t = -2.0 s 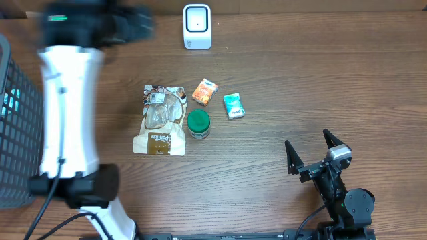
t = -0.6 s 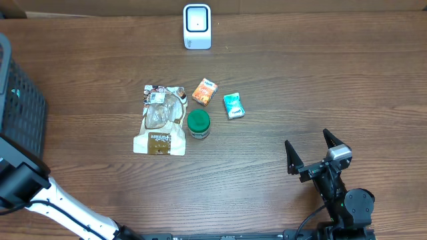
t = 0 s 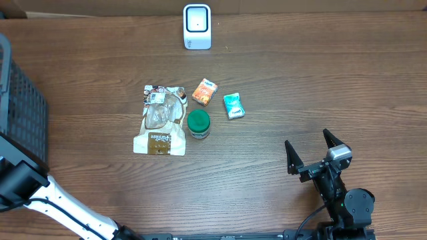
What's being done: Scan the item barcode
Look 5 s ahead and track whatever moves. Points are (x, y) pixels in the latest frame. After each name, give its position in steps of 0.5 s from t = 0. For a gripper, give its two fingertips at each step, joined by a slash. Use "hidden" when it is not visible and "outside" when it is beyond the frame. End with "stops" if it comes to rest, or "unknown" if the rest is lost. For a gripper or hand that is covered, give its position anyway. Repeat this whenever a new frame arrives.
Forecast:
teal wipes packet: hidden hidden (76, 56) (135, 117) (131, 133) stops
robot's left gripper: (2, 109)/(2, 108) outside (104, 69)/(105, 68) (136, 119)/(136, 119) (125, 129)/(141, 102) (109, 70)/(144, 57) (97, 58)/(136, 50) (96, 58)/(135, 50) (66, 63)/(104, 50) (63, 64)/(104, 56) (63, 64)/(104, 56)
robot's right gripper: (289, 142)/(323, 130) (289, 142)/(323, 130) (289, 142)/(323, 130) (289, 142)/(323, 130) (289, 142)/(323, 130) (287, 142)/(321, 129) (285, 135)/(317, 118) (272, 89)/(298, 86) (244, 93)/(260, 94) (242, 95)/(255, 97) (236, 107)/(246, 108)

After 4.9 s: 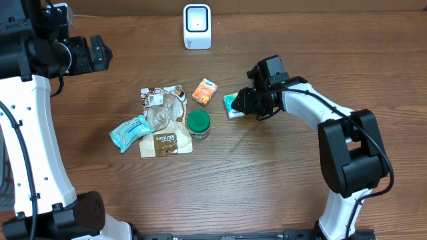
small teal tissue pack: (234, 106) (243, 106) (250, 106) (252, 113) (255, 119) (245, 113) (241, 112) (238, 112) (236, 92) (236, 54) (233, 39)
robot's right gripper: (234, 107)/(245, 108) (253, 94)/(269, 94) (261, 90)/(266, 90) (237, 119)/(241, 118) (270, 112)/(273, 112) (261, 113)/(264, 114) (244, 107)/(258, 108) (236, 119)/(242, 121) (236, 108)/(236, 108) (236, 65)/(236, 65) (225, 67)/(224, 67)

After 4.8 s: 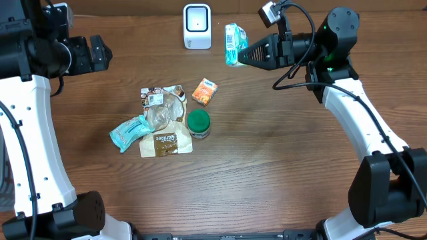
small teal tissue pack: (236, 45) (228, 31) (219, 16) (194, 7) (195, 12) (204, 12) (225, 1) (293, 75) (302, 104) (304, 109) (304, 109)
robot's right gripper: (237, 58)/(237, 58) (200, 86)/(200, 86) (223, 86)/(223, 86) (200, 4)/(200, 4) (203, 17)/(203, 17) (203, 17)/(203, 17) (237, 3)/(237, 3) (297, 84)/(297, 84) (300, 108)/(305, 110) (269, 89)/(297, 92) (191, 116)/(218, 101)

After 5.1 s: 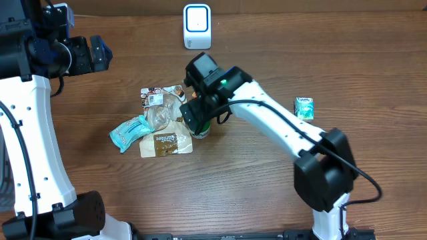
jar with green lid: (199, 124) (199, 124) (200, 127) (221, 80) (232, 55) (234, 54) (214, 41) (203, 24) (204, 12) (201, 5) (195, 3)
robot's right gripper: (188, 122)/(215, 106) (189, 128)/(211, 114) (192, 129)/(207, 119) (215, 73)/(224, 69) (240, 53)/(240, 48) (245, 55)/(245, 45) (205, 57)/(220, 44) (194, 24)/(205, 7) (198, 22)/(203, 7) (206, 17)/(209, 2) (192, 17)/(202, 2)

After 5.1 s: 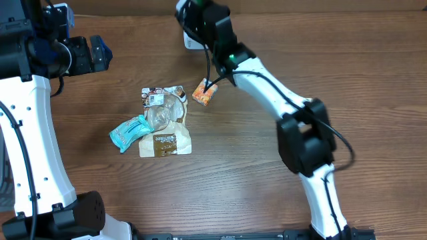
jar with green lid: (193, 3) (230, 39) (290, 70) (313, 83) stops
small orange tissue pack: (205, 92) (205, 92) (205, 92) (205, 92) (205, 92) (205, 92) (206, 95) (208, 99) (208, 103) (207, 106) (206, 108)
robot's right gripper: (189, 14)/outside (250, 71)/(269, 69) (309, 72)/(328, 77) (300, 77)/(328, 84) (279, 40)/(305, 49) (215, 63)/(224, 64) (199, 75)/(204, 75) (236, 93)/(238, 93) (227, 85)/(230, 85) (223, 105)/(225, 105) (215, 106)/(225, 104)

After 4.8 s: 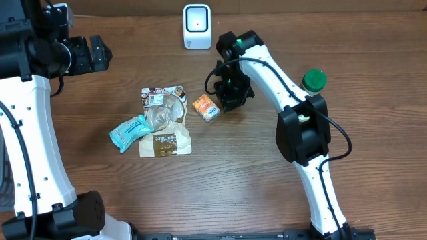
small orange tissue pack: (206, 108) (205, 108) (204, 105) (208, 83) (218, 55) (222, 49) (222, 55) hidden hidden (179, 22) (216, 28)
robot's right gripper: (224, 111)/(227, 110) (213, 111)/(223, 108) (215, 116)/(215, 116) (221, 58)/(221, 58) (230, 49)/(230, 49) (226, 67)/(226, 67) (231, 28)/(231, 28) outside (208, 17)/(209, 16) (197, 26)/(198, 26) (223, 30)/(223, 30)

